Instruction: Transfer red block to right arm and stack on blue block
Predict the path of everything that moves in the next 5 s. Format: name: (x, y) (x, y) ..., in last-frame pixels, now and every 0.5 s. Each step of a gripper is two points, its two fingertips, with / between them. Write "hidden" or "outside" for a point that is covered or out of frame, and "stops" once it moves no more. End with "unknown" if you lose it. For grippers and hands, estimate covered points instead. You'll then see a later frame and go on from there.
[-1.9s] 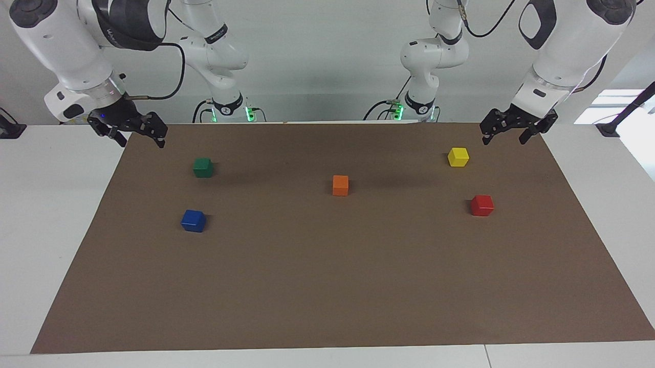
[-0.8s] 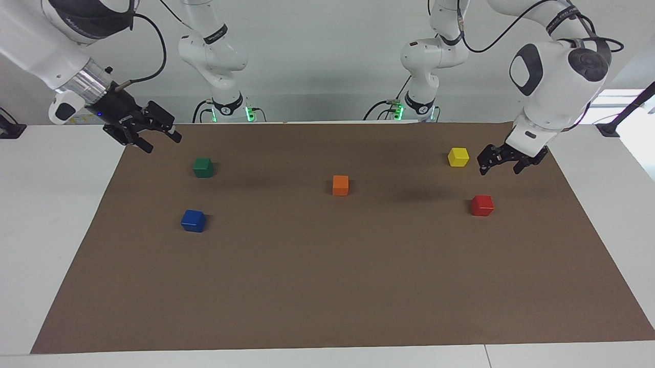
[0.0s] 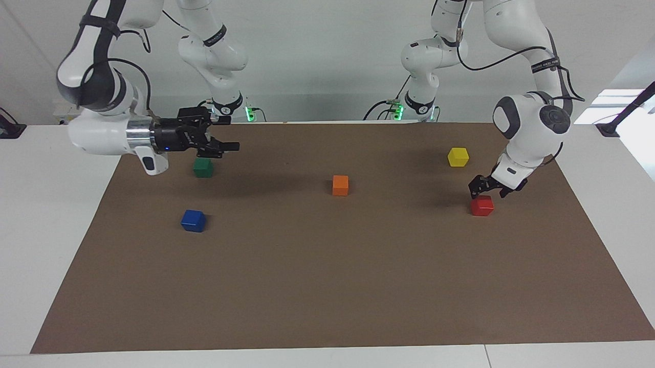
red block: (482, 205) (482, 204) (482, 199) (470, 179) (426, 131) (398, 114) (354, 114) (332, 118) (327, 122) (328, 126) (329, 129)
robot's left gripper: (475, 197)/(502, 195) (472, 204)/(498, 204) (474, 207)/(490, 207) (467, 184)/(478, 177) (427, 138)/(431, 126) (394, 122)/(391, 104) (351, 129)/(347, 111) (328, 124)/(325, 107) (328, 132)/(323, 117) (331, 134)/(324, 116) (379, 139)/(370, 111)
robot's right gripper: (242, 145)/(233, 121) (305, 137)/(284, 116) (335, 122)/(311, 104) (336, 132)/(313, 117) (339, 131)/(317, 118) (340, 130)/(318, 117) (340, 130)/(318, 117) (340, 131)/(318, 117) (341, 128)/(328, 120) (342, 131)/(330, 123) (342, 136)/(332, 129)

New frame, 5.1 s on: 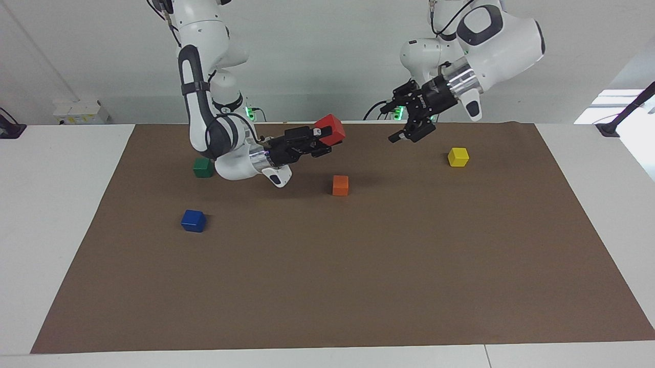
red block: (330, 130) (291, 110) (244, 115) (173, 132) (157, 163) (166, 193) (177, 207) (181, 211) (181, 213) stops
robot's left gripper: (393, 140)/(384, 113) (435, 151)/(436, 131) (483, 163)/(495, 145) (497, 157)/(528, 148) (481, 151)/(514, 145) (479, 139)/(512, 133) (477, 139)/(510, 137) stops
robot's right gripper: (342, 137)/(332, 129) (302, 121)/(300, 112) (250, 124)/(260, 118) (161, 139)/(180, 138) (148, 169)/(168, 169) (159, 202)/(178, 203) (169, 214)/(186, 217) (174, 218)/(190, 221) (173, 220)/(190, 223) stops

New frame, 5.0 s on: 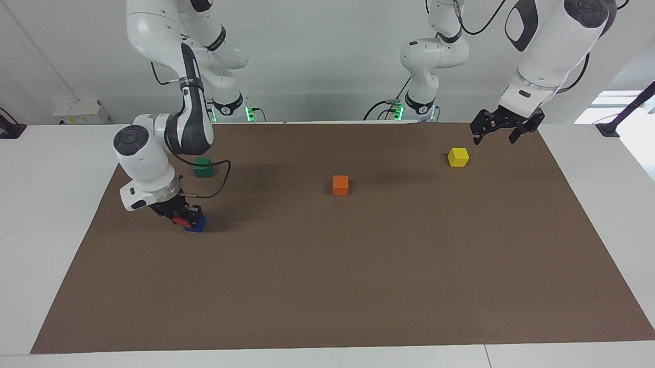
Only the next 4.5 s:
robot's right gripper: (177, 222)/(193, 225) (177, 222)/(193, 225) (173, 219)/(197, 225) (172, 217)/(199, 223) (164, 206)/(193, 212) (147, 171)/(181, 173) (140, 142)/(176, 143) (133, 147)/(169, 148) stops

